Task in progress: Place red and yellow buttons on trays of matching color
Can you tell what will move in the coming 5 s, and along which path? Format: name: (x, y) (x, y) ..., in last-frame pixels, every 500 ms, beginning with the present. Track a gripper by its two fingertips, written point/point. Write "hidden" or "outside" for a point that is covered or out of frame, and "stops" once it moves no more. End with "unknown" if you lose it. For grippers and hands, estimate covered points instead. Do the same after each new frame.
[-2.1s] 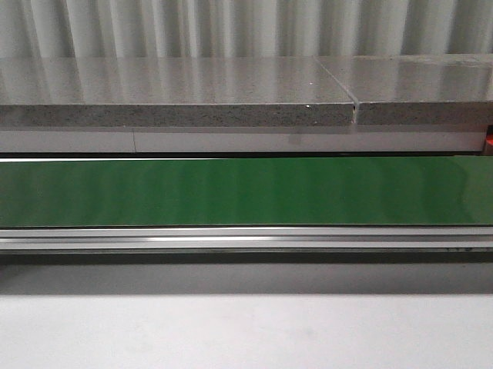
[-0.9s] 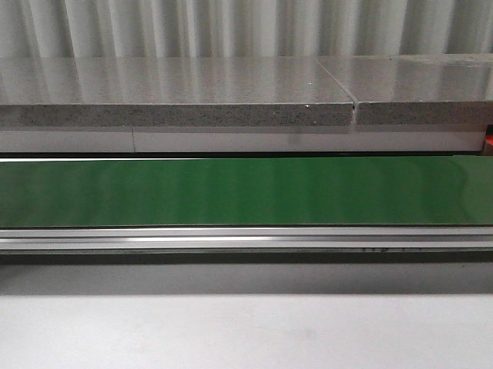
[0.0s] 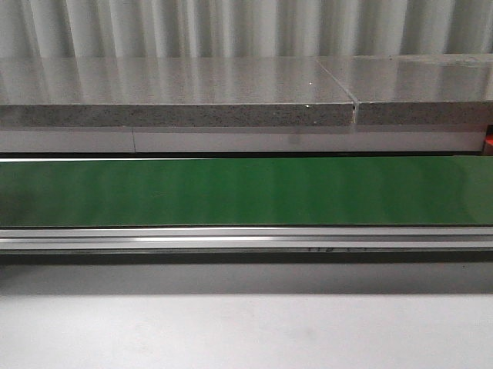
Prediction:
red push button: hidden (1, 192) (3, 178) (17, 167) (40, 165) (68, 164) (97, 164) (127, 163) (157, 163) (185, 163) (214, 163)

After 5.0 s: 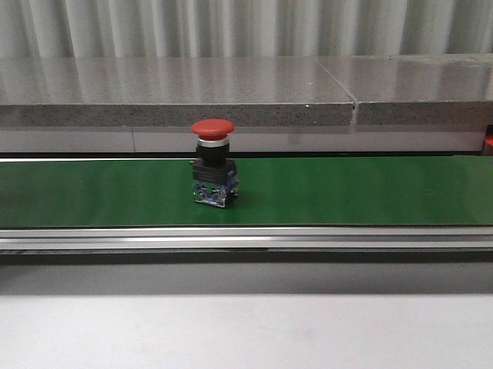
red push button: (214, 163) (243, 162) (272, 162) (303, 162) (334, 162) (364, 162) (393, 161) (423, 161) (454, 160) (480, 141) (491, 114)
yellow push button: hidden hidden hidden (4, 165) (22, 163) (45, 160) (69, 158) (96, 158) (125, 158) (155, 158) (186, 157)
robot's right gripper: outside outside outside outside outside outside outside outside (462, 139)/outside (449, 142)/(479, 144) outside

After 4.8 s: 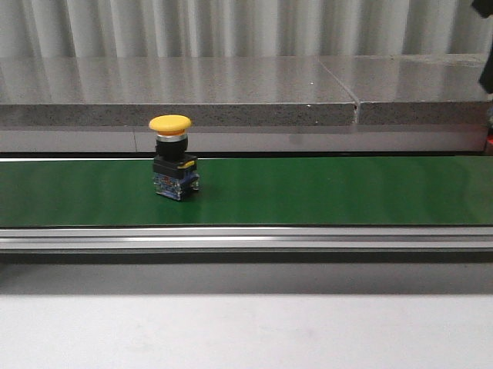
yellow push button: (173, 158) (204, 157) (233, 157) (260, 157) (287, 157) (316, 157) (346, 156) (377, 155) (395, 154) hidden hidden
robot's right gripper: outside outside outside outside outside outside (431, 129)/(480, 130) (368, 162)/(413, 157) (378, 162)/(403, 159) outside outside

